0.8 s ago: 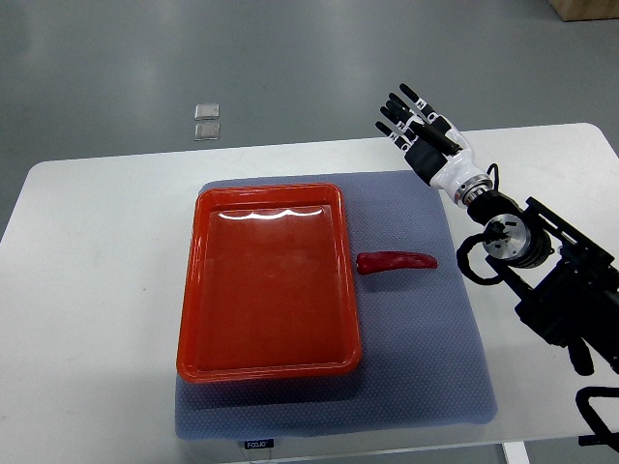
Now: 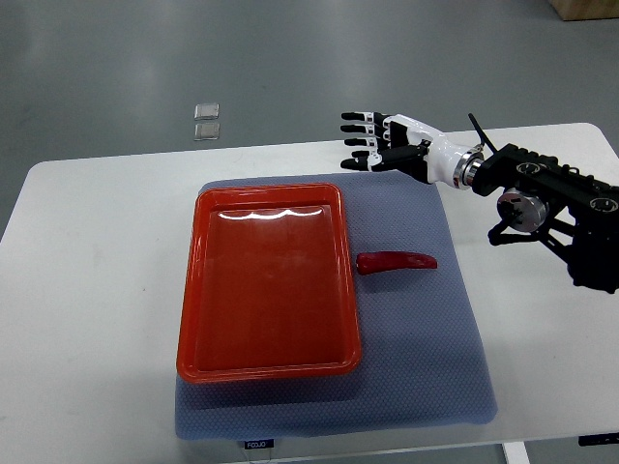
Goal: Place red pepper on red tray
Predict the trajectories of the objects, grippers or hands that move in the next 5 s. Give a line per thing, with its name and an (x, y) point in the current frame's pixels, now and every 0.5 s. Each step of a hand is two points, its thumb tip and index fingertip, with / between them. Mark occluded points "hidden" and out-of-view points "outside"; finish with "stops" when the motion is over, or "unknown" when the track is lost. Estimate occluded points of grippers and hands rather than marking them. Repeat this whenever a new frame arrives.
red pepper: (396, 261) (396, 261) (396, 261) (396, 261) (396, 262) (402, 255) (378, 240) (301, 235) (280, 237) (294, 244) (297, 248)
black and white robot hand: (350, 158)/(342, 116) (380, 244)/(339, 198) (391, 258)/(352, 214) (395, 270)/(362, 228) (396, 276)/(369, 243) (397, 267)/(376, 245) (371, 251)/(352, 232) (295, 246)/(276, 227) (274, 248)/(256, 229) (288, 255)/(273, 235) (292, 258)/(277, 238)

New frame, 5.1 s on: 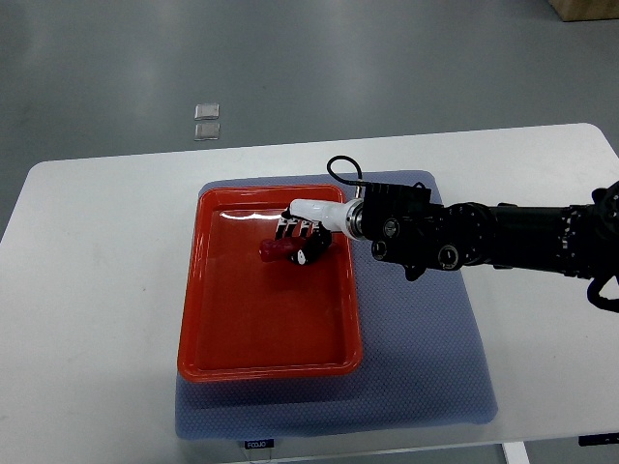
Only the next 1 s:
black and white robot hand: (292, 258)/(278, 239) (301, 194)/(297, 170) (311, 130)/(317, 100)

